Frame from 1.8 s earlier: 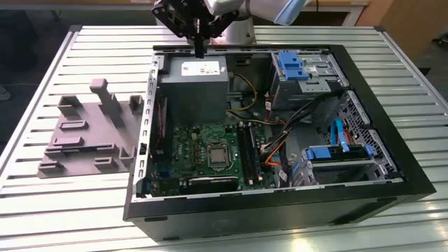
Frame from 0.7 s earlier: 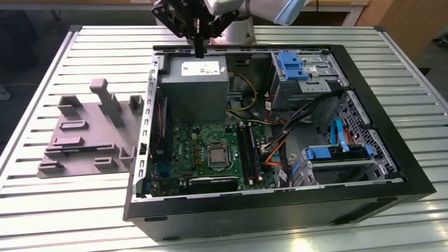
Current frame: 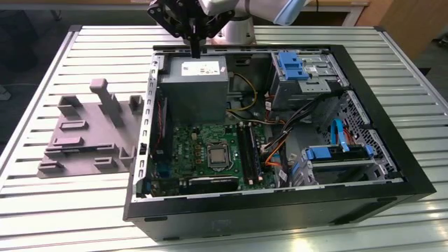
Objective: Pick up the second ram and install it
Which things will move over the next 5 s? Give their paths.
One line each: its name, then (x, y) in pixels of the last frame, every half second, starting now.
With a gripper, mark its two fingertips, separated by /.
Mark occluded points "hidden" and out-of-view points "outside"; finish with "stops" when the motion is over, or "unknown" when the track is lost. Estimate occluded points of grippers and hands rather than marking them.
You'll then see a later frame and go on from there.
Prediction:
gripper: (198, 59)/(197, 59) (194, 60)/(193, 60) (190, 60)/(190, 60) (188, 60)/(188, 60) (184, 60)/(184, 60) (180, 60)/(180, 60) (175, 60)/(175, 60) (171, 60)/(170, 60) (166, 60)/(166, 60) (161, 61)/(161, 61) (156, 61)/(155, 61)

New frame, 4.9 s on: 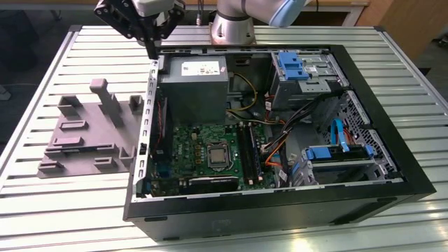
gripper: (157, 61)/(156, 61) (152, 61)/(151, 61) (146, 61)/(146, 61) (141, 61)/(141, 61) (136, 61)/(136, 61) (130, 62)/(130, 62) (125, 62)/(124, 62) (119, 62)/(119, 62) (114, 62)/(114, 62) (109, 62)/(108, 62) (103, 63)/(103, 62)

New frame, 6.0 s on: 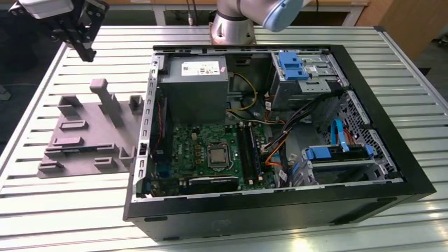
gripper: (92, 63)/(92, 63) (87, 63)/(86, 63) (81, 64)/(81, 64) (77, 66)/(76, 66) (72, 69)/(71, 69) (69, 73)/(69, 73) (69, 76)/(69, 76) (68, 80)/(67, 80) (66, 84)/(66, 84) (65, 87)/(65, 87) (65, 89)/(64, 89)

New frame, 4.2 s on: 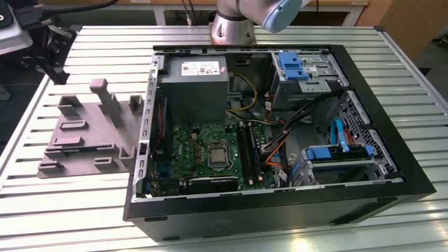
gripper: (66, 85)/(65, 85) (65, 88)/(65, 88) (64, 90)/(64, 90) (63, 93)/(63, 93) (63, 95)/(62, 95) (62, 97)/(61, 97) (61, 99)/(61, 99) (59, 102)/(59, 102) stops

